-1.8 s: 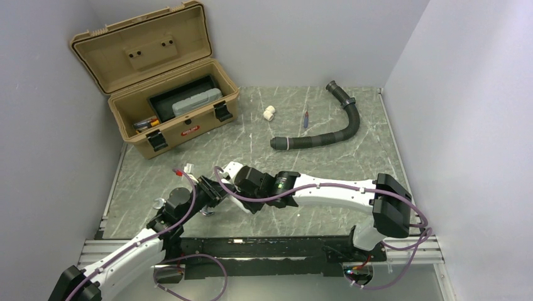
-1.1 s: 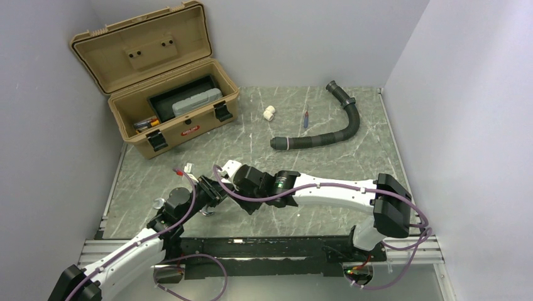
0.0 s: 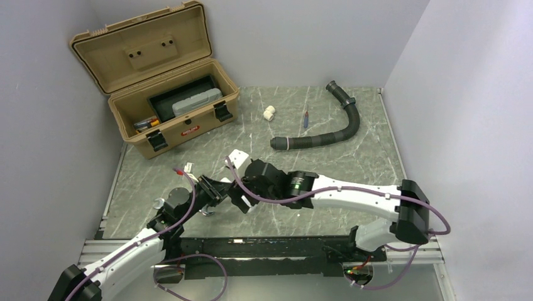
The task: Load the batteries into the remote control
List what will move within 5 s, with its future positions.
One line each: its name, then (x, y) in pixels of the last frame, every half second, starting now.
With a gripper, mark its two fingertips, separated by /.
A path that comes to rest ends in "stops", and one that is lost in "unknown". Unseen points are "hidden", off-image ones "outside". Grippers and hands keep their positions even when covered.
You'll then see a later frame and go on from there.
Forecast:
robot's right gripper: (233, 201)/(246, 184) (254, 202)/(268, 188) (250, 201)/(262, 191) (248, 204)/(259, 196) (248, 204)/(256, 199) (249, 203)/(253, 200) (249, 203)/(253, 200) (250, 203)/(259, 196) (254, 197)/(262, 188) (253, 202)/(258, 195) (252, 204)/(256, 199)

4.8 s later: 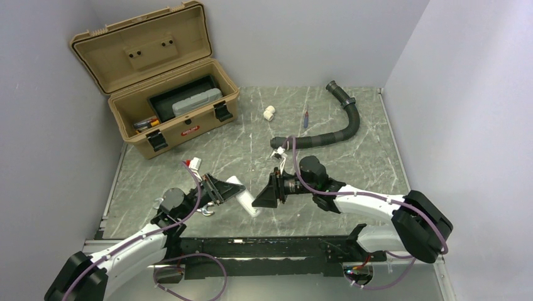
robot's right gripper: (252, 204)/(256, 198) (252, 204)/(253, 201) (251, 206)/(254, 201) (251, 206)/(253, 202) (250, 207)/(251, 205) (250, 207)/(251, 206) stops

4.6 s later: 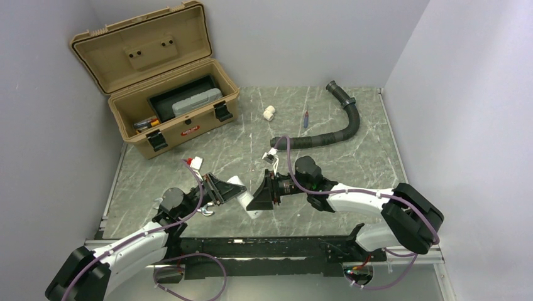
white remote control: (244, 197) (245, 197) (245, 198) (253, 188) hidden hidden hidden (298, 200) stops
robot's left gripper: (245, 186)/(245, 186) (245, 186)/(245, 186) (245, 186)/(245, 186) (242, 187)/(246, 186) (230, 188)/(240, 185) (228, 191)/(239, 187) (228, 191)/(239, 187) (228, 191)/(239, 187) (223, 196)/(236, 190) (204, 191)/(223, 185) (191, 194)/(212, 186)
robot's right gripper: (246, 207)/(248, 202) (246, 207)/(247, 205) (246, 208)/(247, 206) (250, 201)/(252, 199) (290, 191)/(295, 190) (306, 201)/(312, 200) (300, 206)/(307, 204) (295, 207)/(310, 202) (276, 201)/(297, 195) (285, 197)/(309, 193) (279, 199)/(302, 192)

